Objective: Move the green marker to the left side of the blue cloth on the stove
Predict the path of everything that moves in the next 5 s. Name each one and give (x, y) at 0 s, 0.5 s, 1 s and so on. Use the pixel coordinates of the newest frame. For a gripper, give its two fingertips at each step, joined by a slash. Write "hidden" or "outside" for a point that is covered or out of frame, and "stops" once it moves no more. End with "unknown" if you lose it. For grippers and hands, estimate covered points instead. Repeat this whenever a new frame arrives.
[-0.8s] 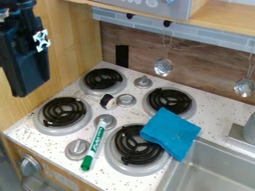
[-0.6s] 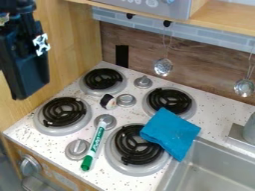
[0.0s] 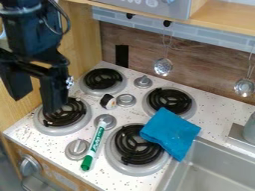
green and white marker: (94, 146) (94, 146) (94, 146) (94, 146) (94, 146) (94, 146) (94, 146) (94, 146) (94, 146) (97, 144) (98, 140)
black robot gripper: (19, 99)/(51, 112) (48, 117)/(78, 125) (53, 130)/(81, 139) (58, 143)/(85, 154) (62, 151)/(87, 163) (64, 151)/(88, 164) (66, 156)/(90, 167) (69, 160)/(92, 171) (71, 164)/(92, 172) (80, 162)/(93, 166) (81, 158)/(92, 162)

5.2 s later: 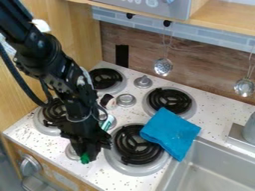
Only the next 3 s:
green and white marker: (98, 138) (108, 130) (124, 132) (126, 119) (131, 115) (135, 112) (139, 105)
black robot gripper: (81, 156)/(92, 160) (91, 148)/(103, 151) (108, 150)/(120, 154) (111, 136)/(124, 139) (119, 134)/(132, 136) (125, 131)/(137, 132) (134, 122)/(144, 122)

